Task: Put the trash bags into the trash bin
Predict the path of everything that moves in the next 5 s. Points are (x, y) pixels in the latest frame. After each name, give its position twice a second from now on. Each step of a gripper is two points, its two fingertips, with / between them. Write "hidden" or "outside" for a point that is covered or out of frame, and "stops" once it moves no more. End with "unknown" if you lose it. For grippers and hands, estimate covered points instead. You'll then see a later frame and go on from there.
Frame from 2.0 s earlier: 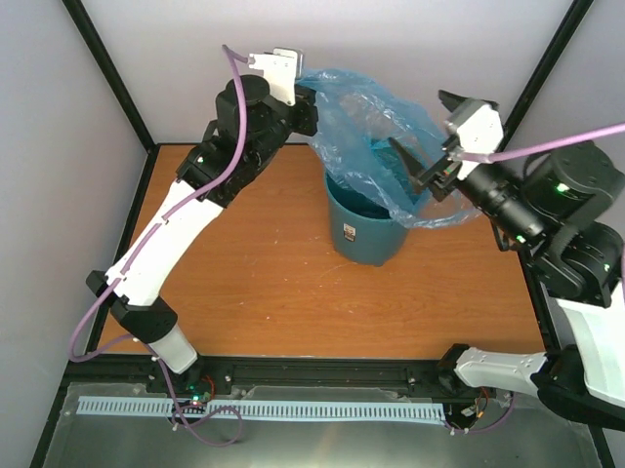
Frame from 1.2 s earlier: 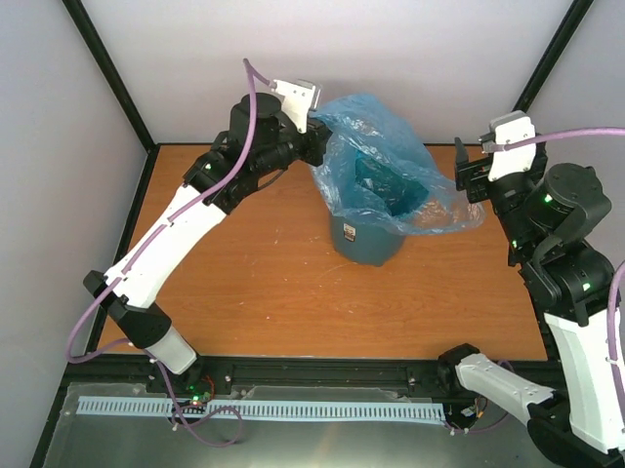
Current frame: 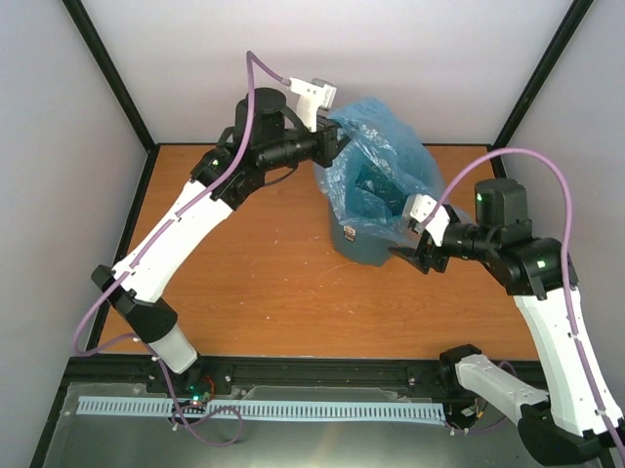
blue plastic trash bag: (383, 174) (380, 169) (377, 164) (373, 159) (369, 154) (374, 152) (385, 156) (379, 163) stops
robot's left gripper: (356, 129)/(356, 129) (367, 131)/(367, 131) (349, 131)/(370, 142) (265, 142)/(299, 154) (284, 166)/(311, 169) (339, 149)/(355, 154) (360, 161)/(374, 168) (306, 156)/(335, 162) (331, 189)/(334, 190) (366, 182)/(366, 182) (334, 180)/(350, 185)
robot's right gripper: (389, 248)/(403, 215) (382, 224)/(391, 204) (388, 191)/(389, 190) (401, 168)/(401, 167) (402, 159)/(402, 159) (403, 160)/(404, 159) (403, 162)/(404, 161) (396, 164)/(397, 163) (391, 156)/(392, 155) (387, 159)/(388, 158) (382, 169)/(383, 168)

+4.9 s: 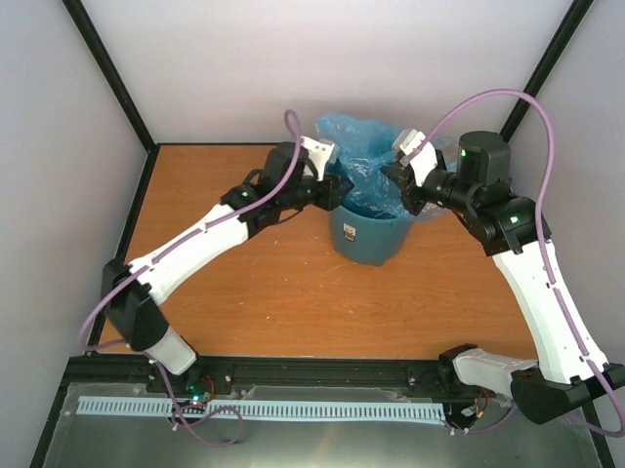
blue plastic trash bag: (381, 168) (374, 169) (373, 177) (372, 186) (372, 194) (372, 197) (373, 198) (371, 203) (371, 202) (379, 189) (387, 177)
robot's left gripper: (342, 180)/(353, 184) (287, 186)/(314, 193) (296, 210)/(318, 225) (326, 230)/(337, 246) (336, 235)/(346, 242) (334, 234)/(344, 235) (327, 236)/(332, 236) (327, 233)/(330, 234) (327, 232)/(329, 232) (330, 216)/(330, 216) (327, 192)/(327, 192)
robot's right gripper: (382, 169)/(383, 168) (376, 158)/(376, 158) (374, 203)/(374, 202) (370, 233)/(370, 231) (370, 252)/(371, 248) (372, 282)/(375, 256) (386, 269)/(391, 229) (371, 246)/(379, 207) (366, 227)/(368, 217) (410, 157)/(411, 156) (439, 132)/(440, 132)

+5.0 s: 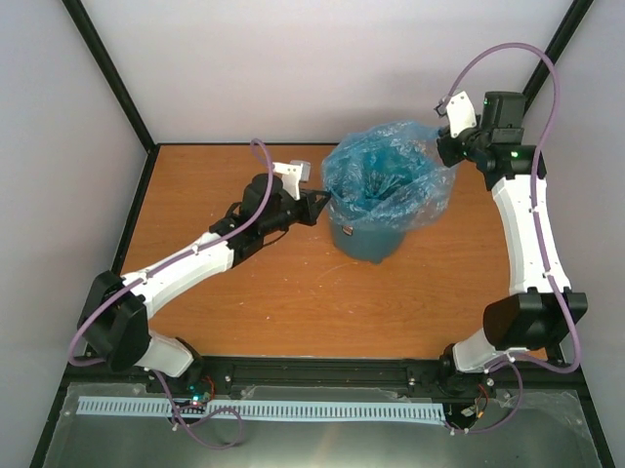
blue plastic trash bag: (388, 177) (380, 172) (373, 182) (355, 199) (340, 208) (323, 212) (321, 213) (318, 214) (315, 215) (315, 225) (315, 222)
teal trash bin: (372, 200) (374, 196) (367, 200) (347, 211) (330, 224) (318, 230) stops
robot's left gripper: (328, 194)/(328, 194) (322, 183)/(322, 183) (319, 184)/(319, 184) (282, 187)/(300, 187) (245, 183)/(276, 184) (261, 201)/(282, 212) (289, 217)/(306, 236) (298, 234)/(307, 249) (301, 255)/(301, 255) (304, 284)/(304, 284) (296, 267)/(301, 272)
robot's right gripper: (439, 133)/(440, 133) (431, 142)/(432, 141) (418, 172)/(421, 171) (398, 209)/(403, 205) (414, 222)/(442, 201) (403, 246)/(417, 217) (353, 250)/(359, 219) (344, 245)/(345, 237) (345, 264)/(345, 261) (348, 281)/(348, 279) (349, 289)/(350, 273)

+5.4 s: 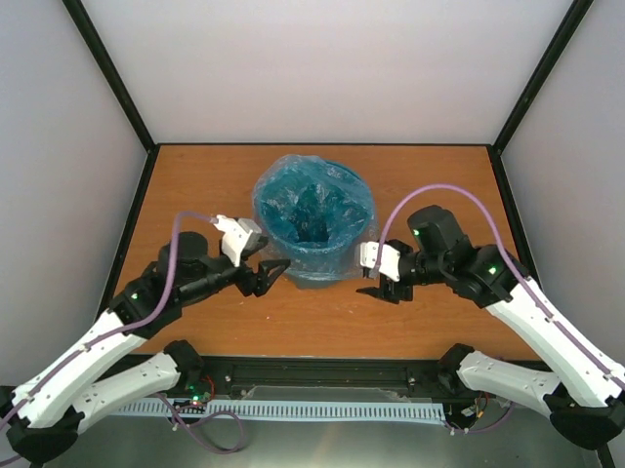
blue plastic trash bag: (315, 218) (315, 219) (315, 219) (316, 215) (318, 207) (318, 200) (319, 199) (320, 200) (318, 207) (318, 213) (316, 226)
robot's left gripper: (270, 242)/(290, 263) (241, 197)/(277, 208) (230, 195)/(260, 199) (241, 194)/(254, 196) (244, 191)/(244, 191) (251, 177)/(251, 177) (267, 170)/(267, 170) (275, 169)/(275, 169) (274, 180)/(274, 180) (271, 190)/(271, 190) (265, 204)/(265, 204)
robot's right gripper: (359, 290)/(361, 259) (359, 228)/(371, 201) (342, 209)/(354, 184) (339, 189)/(341, 183) (346, 155)/(347, 154) (352, 152)/(353, 152) (351, 168)/(352, 167) (346, 163)/(347, 163) (350, 178)/(351, 178) (352, 189)/(353, 189) (359, 210)/(362, 208)

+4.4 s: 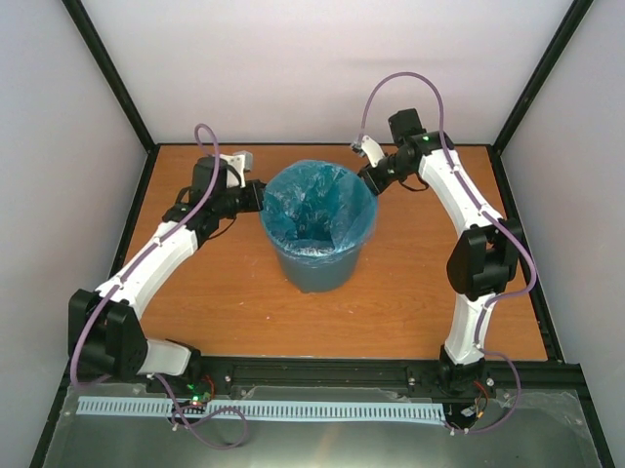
blue plastic trash bag: (318, 212) (316, 224) (329, 226) (341, 221) (339, 222) (339, 224) (337, 226) (336, 227) stops
teal trash bin: (318, 225) (314, 232) (326, 234) (339, 232) stops
robot's left gripper: (270, 190)/(270, 190) (265, 199)/(265, 199) (257, 213)/(265, 213) (256, 220)/(270, 222) (264, 220)/(277, 220) (283, 235)/(283, 235) (284, 263)/(284, 263) (282, 261)/(282, 261) (279, 257)/(279, 257) (277, 273)/(278, 273) (267, 266)/(280, 267)
robot's right gripper: (352, 187)/(352, 187) (359, 208)/(361, 207) (388, 198)/(398, 191) (417, 227)/(431, 212) (396, 256)/(407, 231) (386, 266)/(386, 265) (387, 265)/(388, 262) (396, 284)/(403, 268) (382, 267)/(393, 247) (386, 280)/(397, 260) (392, 272)/(407, 244)

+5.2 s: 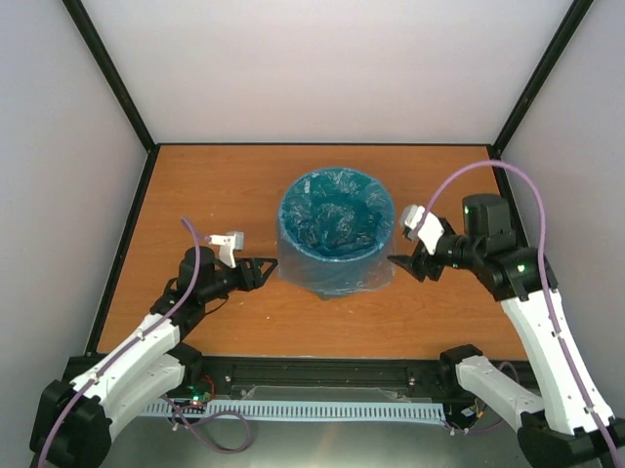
blue plastic trash bag: (336, 232) (336, 232) (341, 229) (340, 222) (334, 213) (335, 213) (335, 213) (335, 213) (334, 213) (338, 213) (344, 214)
teal trash bin: (336, 232) (336, 232) (341, 228) (340, 221) (334, 211) (334, 211) (334, 211) (334, 211) (334, 211) (338, 211) (344, 212)
robot's left gripper: (264, 262)/(277, 262) (280, 264)/(290, 264) (289, 261)/(299, 260) (288, 255)/(300, 253) (281, 247)/(295, 245) (277, 243)/(291, 242) (279, 247)/(293, 245) (280, 248)/(294, 247) (280, 249)/(293, 247) (261, 237)/(276, 235) (265, 217)/(278, 212)
robot's right gripper: (390, 258)/(404, 229) (382, 230)/(398, 208) (396, 245)/(411, 228) (380, 244)/(392, 230) (391, 253)/(402, 236) (400, 220)/(411, 214) (394, 211)/(401, 208) (384, 215)/(385, 215) (383, 229)/(388, 230) (412, 209)/(422, 207) (417, 189)/(435, 178)

